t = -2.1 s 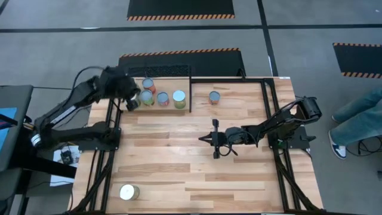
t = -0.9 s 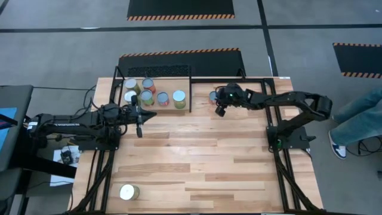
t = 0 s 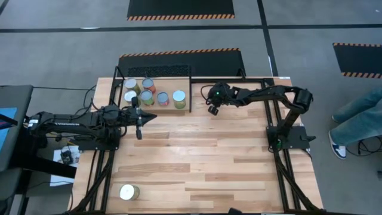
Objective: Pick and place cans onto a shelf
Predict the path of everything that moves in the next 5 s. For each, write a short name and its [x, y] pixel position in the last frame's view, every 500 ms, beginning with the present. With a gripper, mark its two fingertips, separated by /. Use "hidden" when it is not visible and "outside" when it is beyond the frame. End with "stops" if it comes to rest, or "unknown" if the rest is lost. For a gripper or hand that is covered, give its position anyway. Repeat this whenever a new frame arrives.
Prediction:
robot's left gripper: [157, 115]/[157, 115] [157, 115]/[157, 115] [157, 115]/[157, 115] [157, 115]/[157, 115] [157, 115]/[157, 115] [158, 116]/[158, 116] [164, 123]/[164, 123] [170, 124]/[170, 127] [174, 124]/[174, 128] [174, 125]/[174, 125] [165, 92]/[165, 92]
robot's right gripper: [211, 101]/[213, 98] [214, 115]/[214, 115] [185, 138]/[185, 137] [170, 126]/[170, 125] [171, 127]/[171, 125] [170, 130]/[170, 125] [185, 140]/[185, 140] [196, 143]/[196, 143] stops

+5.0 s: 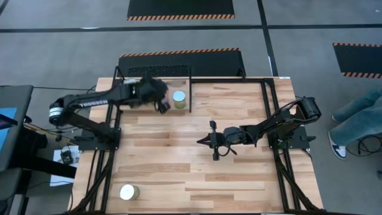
robot's left gripper: [165, 92]/[165, 92] [166, 81]/[166, 81] [168, 83]/[168, 83] [167, 84]/[167, 84] [168, 87]/[168, 87] [168, 87]/[168, 87] [168, 86]/[170, 88] [167, 93]/[168, 94] [151, 128]/[151, 128] [137, 166]/[137, 168] [132, 177]/[131, 183]

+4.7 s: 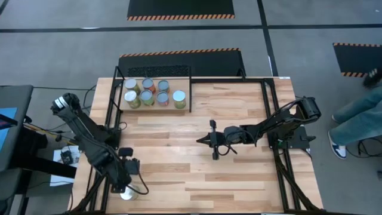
green can with silver lid: [130, 192] [130, 192] [139, 178] [152, 161] [164, 143] [172, 128] [172, 124] [172, 124] [172, 124] [172, 124] hidden
robot's left gripper: [132, 172]/[131, 176] [131, 180]/[131, 185] [131, 184]/[131, 184] [138, 179]/[138, 179] [159, 142]/[159, 142] [166, 118]/[166, 118] [168, 118]/[168, 118] [168, 114]/[169, 115] [170, 115]/[170, 117] [167, 123]/[167, 124] [170, 125]/[170, 130]

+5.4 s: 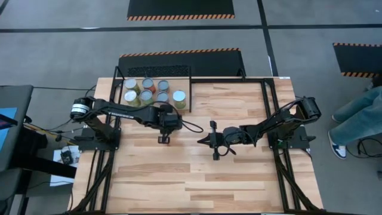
green can with silver lid: hidden [175, 118] [175, 99] [175, 80] [178, 81] stops
robot's left gripper: [171, 124]/[171, 127] [172, 118]/[172, 118] [171, 82]/[171, 82] [173, 78]/[173, 78] [177, 80]/[177, 80] [178, 83]/[178, 83] [179, 83]/[179, 83] [178, 83]/[179, 84] [181, 73]/[181, 74] [175, 89]/[176, 90] [165, 111]/[165, 112]

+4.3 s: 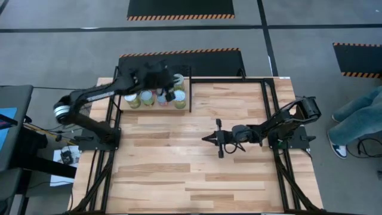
robot's left gripper: [179, 78]/[179, 80] [169, 103]/[170, 104] [159, 116]/[159, 118] [149, 120]/[149, 122] [146, 120]/[146, 122] [148, 119]/[149, 121] [149, 120]/[149, 122] [148, 114]/[148, 116] stops
robot's right gripper: [202, 140]/[202, 139] [202, 139]/[202, 138] [208, 129]/[208, 128] [222, 122]/[222, 121] [234, 117]/[234, 117] [240, 113]/[240, 112] [238, 113]/[238, 113] stops

